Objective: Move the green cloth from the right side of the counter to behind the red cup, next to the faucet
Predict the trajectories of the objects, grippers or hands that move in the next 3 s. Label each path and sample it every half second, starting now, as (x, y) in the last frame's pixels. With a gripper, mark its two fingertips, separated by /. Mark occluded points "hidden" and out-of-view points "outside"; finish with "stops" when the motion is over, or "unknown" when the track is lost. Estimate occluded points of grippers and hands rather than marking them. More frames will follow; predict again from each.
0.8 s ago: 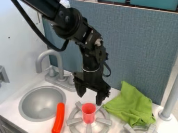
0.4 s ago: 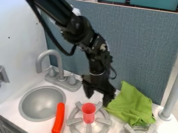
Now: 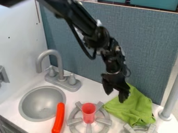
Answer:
green cloth: (132, 106) (132, 107) (133, 109) (121, 104) (106, 96) (94, 91) (92, 91)
black robot gripper: (108, 94)/(122, 102) (114, 102)/(126, 109) (121, 109)/(132, 116) (108, 102)/(120, 109) (93, 96)/(105, 101) (77, 94)/(91, 98) (74, 87)/(88, 92)

